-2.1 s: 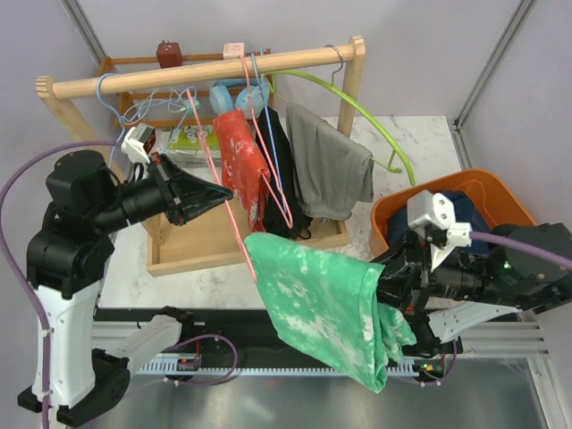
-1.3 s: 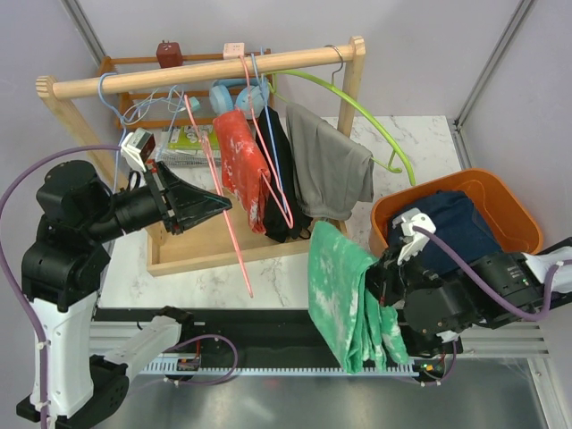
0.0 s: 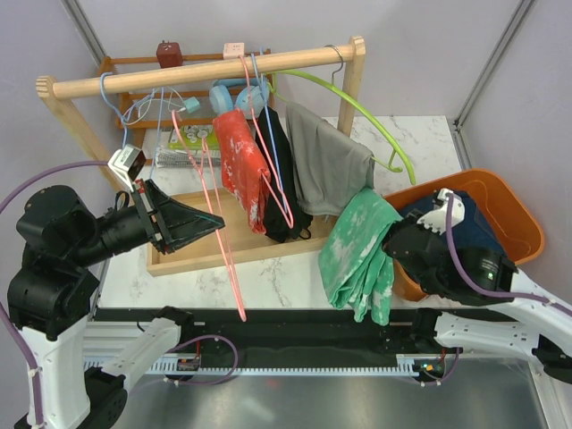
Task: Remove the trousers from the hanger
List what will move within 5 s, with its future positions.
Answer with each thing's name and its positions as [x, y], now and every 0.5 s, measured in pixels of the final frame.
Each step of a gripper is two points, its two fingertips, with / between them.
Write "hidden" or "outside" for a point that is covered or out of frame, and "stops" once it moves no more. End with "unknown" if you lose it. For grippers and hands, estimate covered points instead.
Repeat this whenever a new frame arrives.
green tie-dye trousers: [360, 256] [372, 221] [387, 202] [407, 176] [442, 136] [459, 130] [448, 186] [435, 214] [428, 203] [440, 228] [442, 231]
pink wire hanger: [212, 214] [212, 221] [216, 220] [221, 219] [223, 222] [225, 225] [227, 232] [230, 237] [235, 233] stops
robot's left gripper: [223, 221]/[223, 221] [223, 227]/[223, 227] [227, 227]/[227, 227] [231, 224]/[231, 224] [233, 229]/[233, 229] [233, 232]/[233, 232] [233, 239]/[233, 239] [234, 246]/[234, 246] [240, 240]/[240, 240] stops
robot's right gripper: [383, 227]/[383, 228] [401, 191]/[401, 192] [413, 168]/[414, 168] [441, 138]/[441, 138] [477, 98]/[478, 99] [494, 89]/[494, 90] [484, 144]/[485, 144] [469, 186]/[470, 187] [455, 164]/[455, 165] [476, 186]/[499, 217] [468, 120]/[499, 146]

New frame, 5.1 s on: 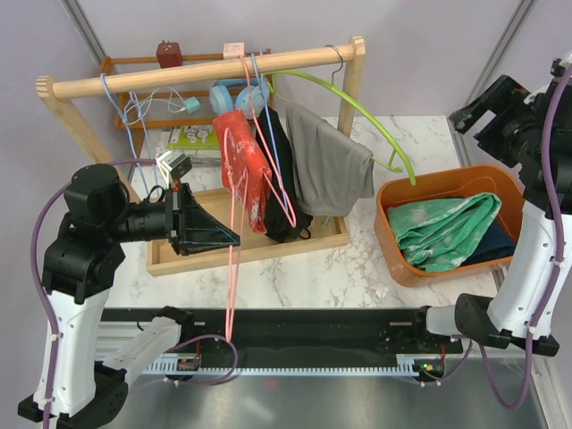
pink wire hanger: [234, 233] [227, 231] [219, 221] [214, 214] [214, 213] [213, 209] [213, 210] [210, 211] [191, 201] [210, 189] [232, 161]
light blue wire hanger: [136, 150] [136, 150] [136, 150] [136, 150] [136, 150] [136, 150] [136, 150] [128, 153] [93, 162] [134, 137] [121, 149]
robot's left gripper: [240, 239]/[240, 239] [234, 239]/[234, 239] [229, 226]/[229, 226] [226, 219]/[226, 219] [225, 218]/[225, 218] [224, 216]/[224, 216] [224, 216]/[224, 216] [225, 218]/[225, 218] [223, 221]/[223, 218] [216, 226]/[216, 222] [185, 213]/[183, 211]
robot's right gripper: [455, 116]/[484, 140] [419, 76]/[427, 91] [251, 167]/[266, 166] [211, 291]/[227, 275] [241, 276]/[261, 260] [222, 289]/[236, 277] [224, 284]/[241, 272] [224, 278]/[235, 270] [222, 270]/[222, 270] [242, 256]/[242, 256] [257, 224]/[257, 224]

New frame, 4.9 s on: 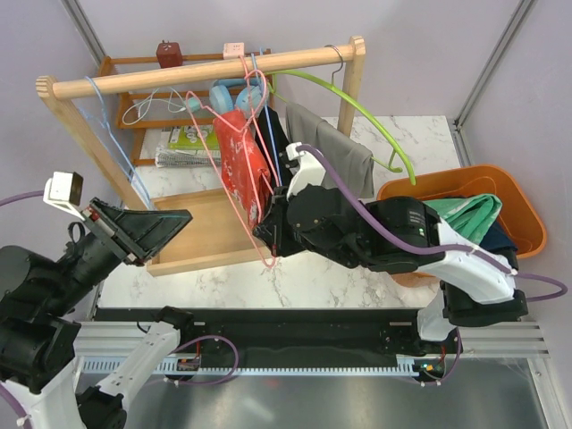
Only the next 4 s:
pink wire hanger: [233, 164] [230, 152] [217, 138] [195, 143] [182, 145] [214, 136] [225, 139] [221, 143] [211, 143]
light blue wire hanger: [116, 150] [137, 148] [134, 150] [113, 156] [126, 156] [131, 150] [128, 155] stops
robot's left gripper: [190, 213]/[189, 211] [184, 220]/[184, 216] [185, 231]/[185, 227] [183, 237]/[184, 234] [181, 241]/[182, 239] [183, 248]/[185, 245] [192, 256]/[194, 252] [198, 260]/[198, 256] [212, 271]/[212, 266]
robot's right gripper: [258, 229]/[258, 229] [251, 212]/[251, 212] [233, 194]/[233, 194] [213, 200]/[213, 200] [199, 204]/[200, 204] [189, 237]/[226, 223] [234, 247]/[268, 230] [282, 244]/[306, 232] [308, 262]/[335, 264]

